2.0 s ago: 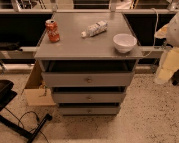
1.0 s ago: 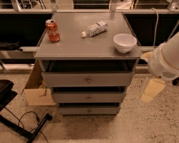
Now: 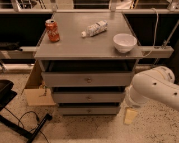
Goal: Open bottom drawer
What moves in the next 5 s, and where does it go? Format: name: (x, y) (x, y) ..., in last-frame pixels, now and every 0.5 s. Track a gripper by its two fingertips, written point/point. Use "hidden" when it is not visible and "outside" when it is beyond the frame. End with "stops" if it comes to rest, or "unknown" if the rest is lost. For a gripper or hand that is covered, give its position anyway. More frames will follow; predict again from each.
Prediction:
robot gripper with yellow fingers: (126, 89)/(126, 124) (123, 94)/(124, 127) (121, 98)/(122, 130) (117, 102)/(119, 132) (112, 104)/(115, 131) (109, 105)/(112, 130) (108, 106)/(111, 130) (106, 108)/(109, 131) (104, 108)/(106, 130) (103, 107)/(105, 128) (102, 105)/(103, 126)

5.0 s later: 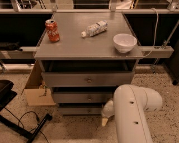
gray drawer with round knob: (89, 109) (89, 109) (89, 109) (89, 112) (89, 113) stops
robot gripper with yellow fingers: (102, 105)/(103, 126) (101, 105)/(101, 122) (100, 107)/(101, 117) (102, 111)/(102, 117) (103, 113)/(103, 118) (103, 113)/(104, 119) (103, 113)/(104, 119) (103, 113)/(104, 119) (103, 112)/(104, 120) (104, 110)/(105, 123) (104, 107)/(105, 127)

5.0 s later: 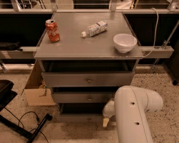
gray drawer with round knob: (89, 113) (89, 113) (89, 114) (89, 117) (89, 117) stops
robot gripper with yellow fingers: (104, 107)/(105, 127) (104, 111)/(104, 124) (103, 116)/(105, 122) (104, 122)/(105, 127) (105, 122)/(106, 127) (105, 123)/(107, 128) (106, 125)/(107, 130) (106, 125)/(107, 130) (106, 125)/(107, 130) (106, 123)/(108, 131) (108, 119)/(109, 134)

